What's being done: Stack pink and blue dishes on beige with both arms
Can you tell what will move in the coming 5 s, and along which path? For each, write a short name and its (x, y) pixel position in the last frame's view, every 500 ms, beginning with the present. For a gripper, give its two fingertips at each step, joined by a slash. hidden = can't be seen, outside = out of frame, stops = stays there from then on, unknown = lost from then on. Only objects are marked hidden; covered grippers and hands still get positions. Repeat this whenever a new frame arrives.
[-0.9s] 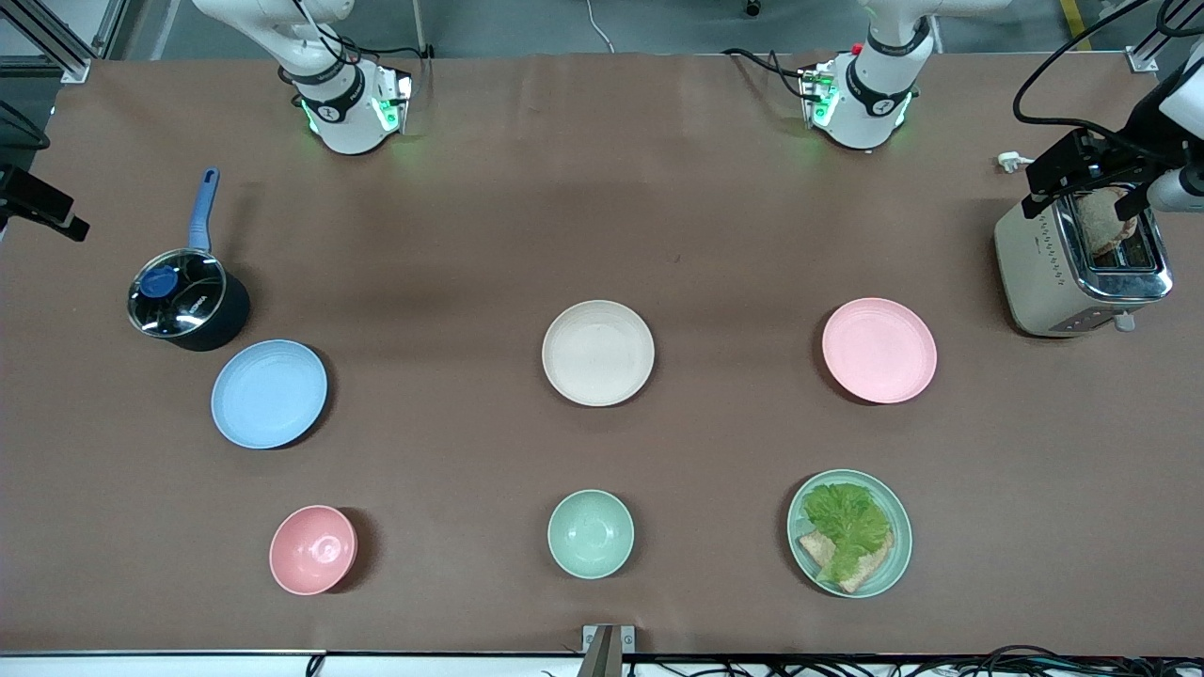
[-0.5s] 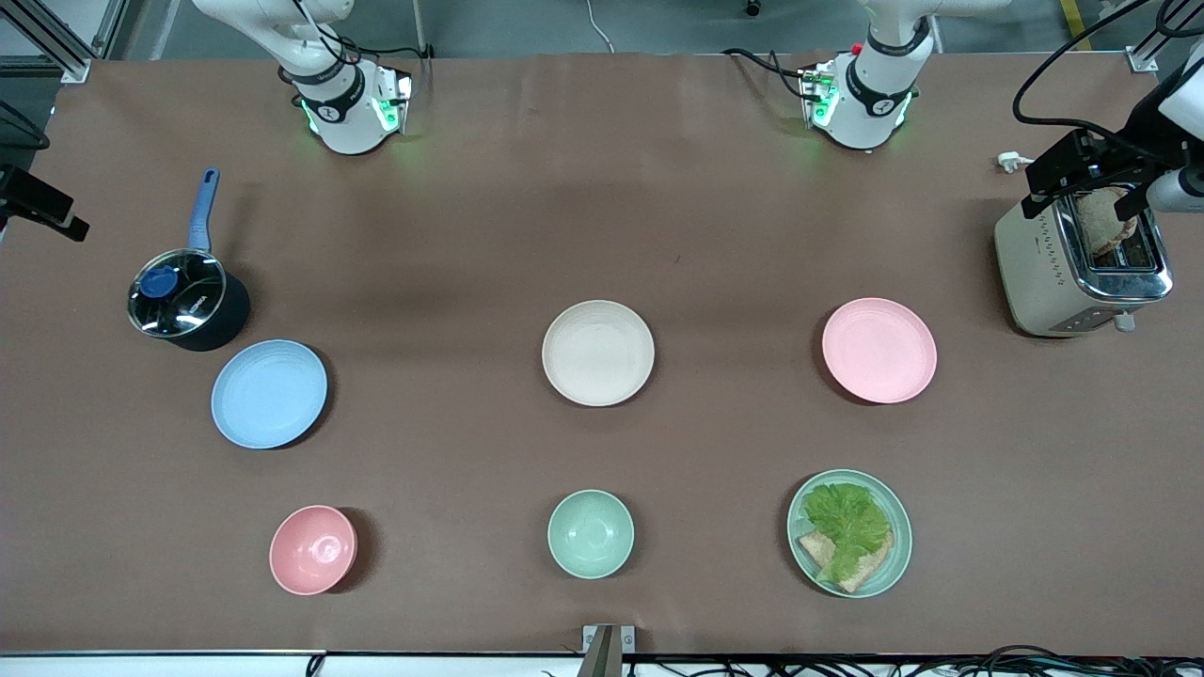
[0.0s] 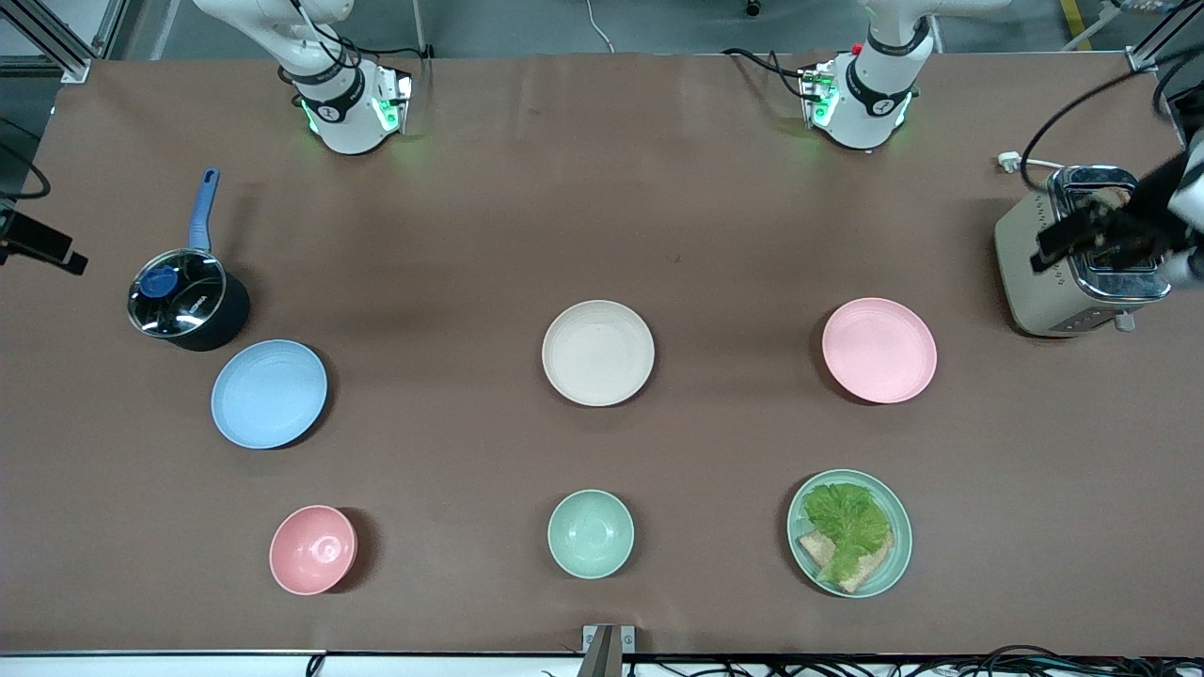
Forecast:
pink plate: (879, 350) (879, 350) (879, 350) (879, 350) (873, 351) (864, 356) (723, 336) (635, 348) (607, 348) stops
blue plate: (269, 393) (269, 393) (269, 393) (269, 393) (268, 395) (260, 390) (241, 375) (353, 352) (456, 348) (523, 350) (574, 349)
robot's left gripper: (1034, 271)/(1106, 269) (957, 341)/(1012, 342) (926, 364)/(975, 371) (910, 350)/(945, 358) (919, 354)/(923, 355) (922, 358)/(924, 358) (778, 333)/(780, 333) (679, 338)/(681, 338) (648, 334)/(654, 333) (661, 331)/(705, 327) (804, 347)/(868, 345)
robot's right gripper: (9, 259)/(82, 267) (78, 350)/(134, 349) (170, 395)/(214, 396) (206, 392)/(235, 393) (222, 392)/(226, 392) (204, 388)/(206, 388) (177, 364)/(180, 364) (295, 334)/(298, 335) (400, 326)/(403, 327) (476, 323)/(479, 324) (531, 328)/(533, 329)

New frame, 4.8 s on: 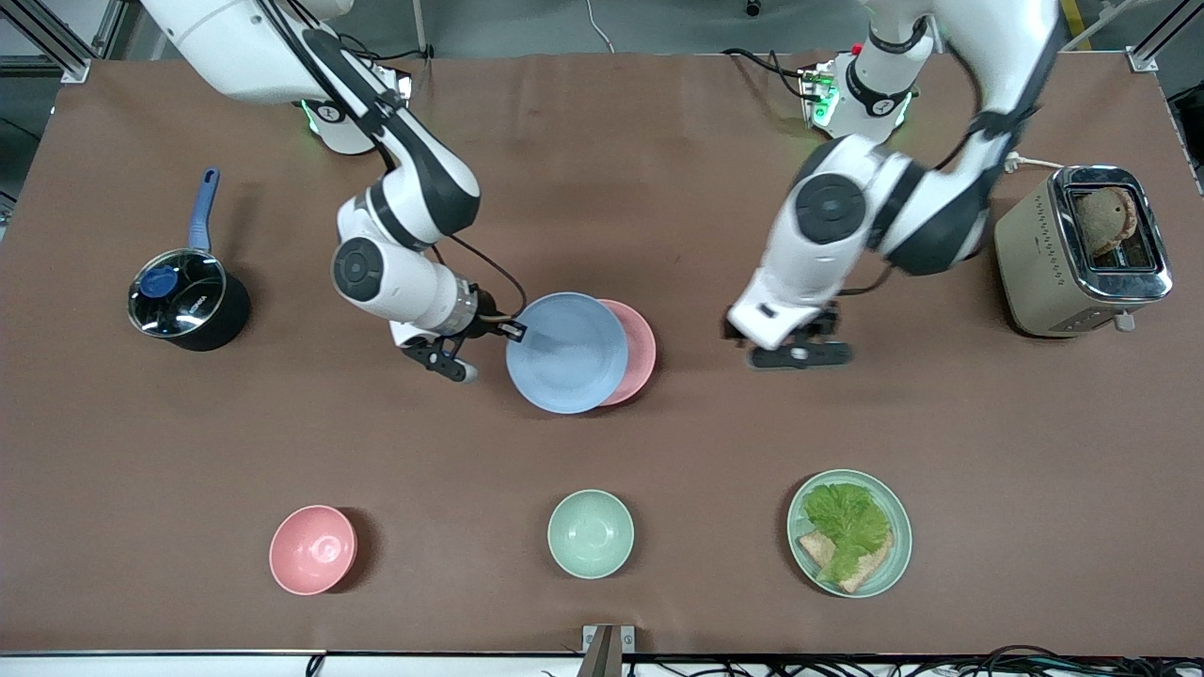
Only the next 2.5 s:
blue plate: (566, 352) (588, 344) (598, 350) stops
robot's left gripper: (746, 342)/(805, 339) (882, 336)/(954, 337) (1002, 258)/(1084, 263) (1051, 217)/(1141, 223) stops
robot's right gripper: (518, 330)/(520, 331) (538, 322)/(541, 324) (534, 316)/(551, 323) (405, 298)/(458, 318) (175, 269)/(240, 292) (3, 236)/(80, 251)

